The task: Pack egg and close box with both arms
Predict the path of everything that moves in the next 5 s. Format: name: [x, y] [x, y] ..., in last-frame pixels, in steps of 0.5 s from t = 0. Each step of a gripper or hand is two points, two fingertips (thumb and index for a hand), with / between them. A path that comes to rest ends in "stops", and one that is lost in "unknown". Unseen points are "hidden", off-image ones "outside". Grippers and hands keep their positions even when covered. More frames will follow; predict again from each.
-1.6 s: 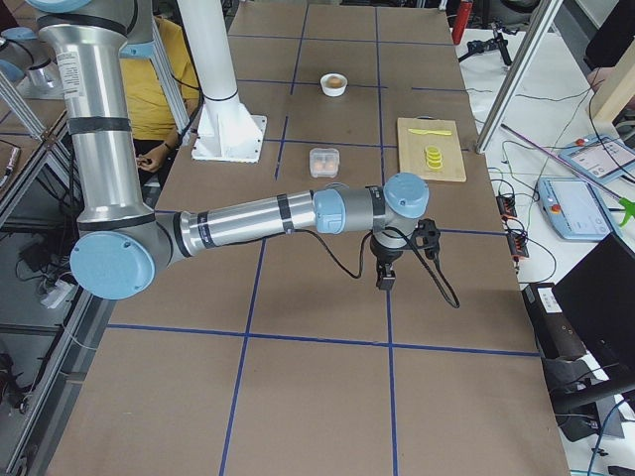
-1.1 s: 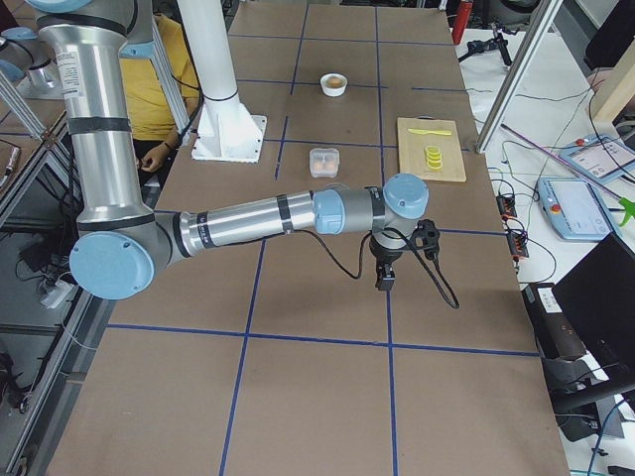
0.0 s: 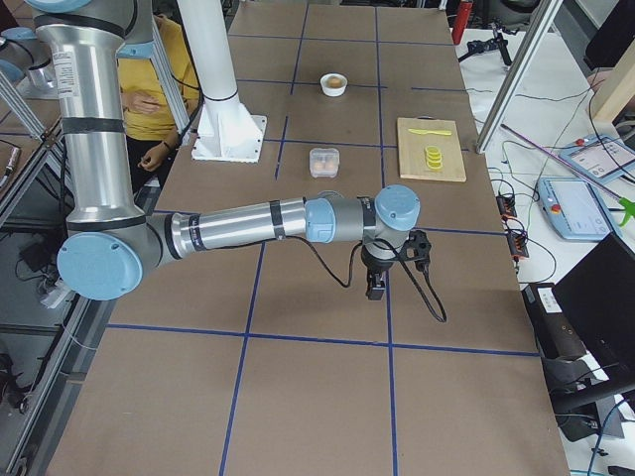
hand on the left: outside outside [138, 156]/[131, 165] [138, 156]/[131, 164] [139, 155]/[130, 164] [140, 155]/[129, 164] [140, 155]/[129, 164] [140, 155]/[129, 164] [140, 155]/[129, 164] [139, 152]/[128, 160] [138, 134]/[134, 141]
hand on the right: [142, 159]/[139, 167] [138, 133]/[134, 141] [135, 107]/[128, 114] [134, 94]/[127, 101] [135, 93]/[130, 100] [137, 91]/[133, 98] [138, 89]/[134, 96] [137, 88]/[133, 94] [137, 86]/[133, 92] [138, 87]/[134, 93] [139, 100]/[134, 107]
robot's left gripper: outside outside/[360, 2] [356, 18]/[350, 25] [339, 47]/[336, 58] [329, 66]/[328, 81] [326, 73]/[325, 85] stops

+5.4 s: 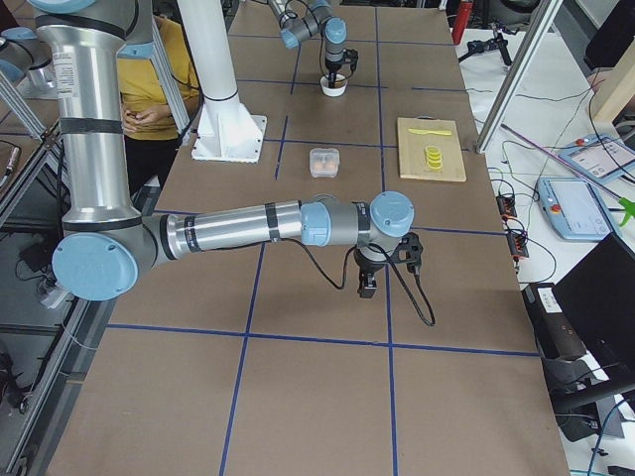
brown egg: [334, 81] [334, 81] [334, 81] [334, 81] [339, 77] [343, 73] [345, 73] [340, 85] [333, 111] [330, 128] [328, 141]
robot's left gripper: [328, 77]/[327, 89] [328, 78]/[327, 88] [329, 80]/[328, 88] [329, 80]/[328, 88] [330, 79]/[329, 87] [333, 74]/[333, 82] [339, 67]/[338, 75] [334, 80]/[333, 87] [327, 109]/[323, 115] [329, 128]/[323, 134] [328, 139]/[320, 144]

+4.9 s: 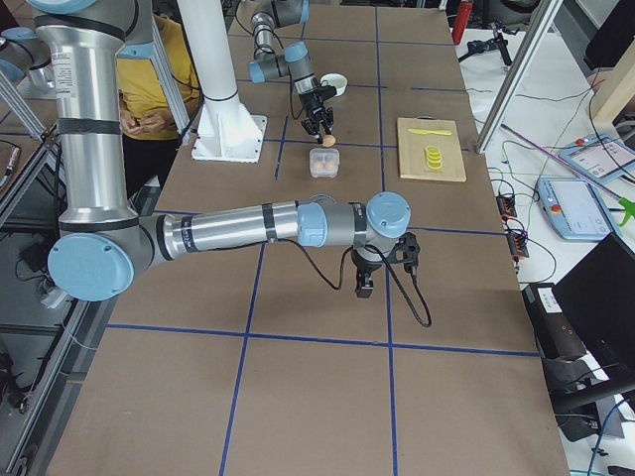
brown egg: [328, 141] [326, 144] [325, 147] [328, 155] stops
hand on the right: [144, 117]/[136, 124] [144, 114]/[136, 121] [144, 112]/[136, 119] [145, 115]/[136, 122] [145, 116]/[137, 123] [146, 115]/[138, 122] [147, 115]/[140, 122] [151, 116]/[145, 122] [155, 116]/[150, 122] outside outside
robot's left gripper: [328, 139]/[320, 144] [326, 143]/[318, 149] [324, 145]/[316, 150] [324, 145]/[315, 151] [326, 141]/[310, 151] [334, 132]/[318, 143] [360, 110]/[347, 121] [374, 87]/[363, 98] [377, 74]/[369, 84] [378, 65]/[370, 74] [380, 54]/[373, 64]
robot's right gripper: [357, 258]/[358, 290] [357, 258]/[358, 291] [357, 258]/[357, 291] [356, 259]/[357, 291] [356, 259]/[357, 291] [356, 246]/[358, 277] [358, 221]/[359, 249] [358, 210]/[358, 236] [357, 206]/[356, 232] [354, 204]/[354, 229] [348, 196]/[346, 221]

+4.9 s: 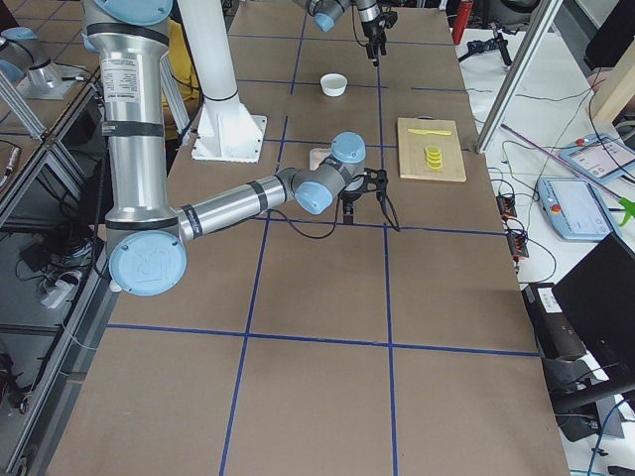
robot's left gripper: [380, 56]/[373, 66] [383, 46]/[376, 56] [383, 45]/[376, 55] [382, 45]/[375, 55] [383, 43]/[376, 53] [383, 23]/[376, 33] outside/[377, 7] outside outside outside outside
robot's right gripper: [349, 197]/[348, 222] [332, 190]/[330, 213] [320, 177]/[317, 198] [316, 148]/[312, 169] [319, 132]/[315, 153] [342, 140]/[336, 164] [362, 191]/[360, 218] [373, 239]/[377, 270] [366, 258]/[369, 291] [354, 269]/[356, 303] [355, 264]/[358, 298]

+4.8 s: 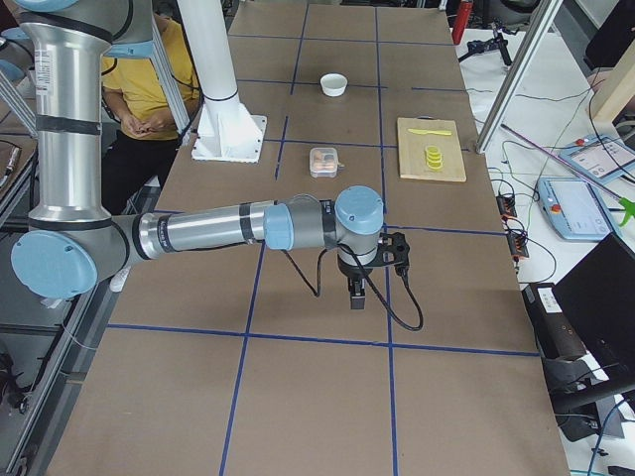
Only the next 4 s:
robot's right gripper: [353, 269]/[356, 303] [356, 260]/[359, 293] [356, 260]/[358, 294] [364, 253]/[365, 286] [372, 250]/[373, 283] [373, 251]/[374, 284] [371, 252]/[372, 285] [370, 254]/[370, 287] [369, 257]/[369, 290]

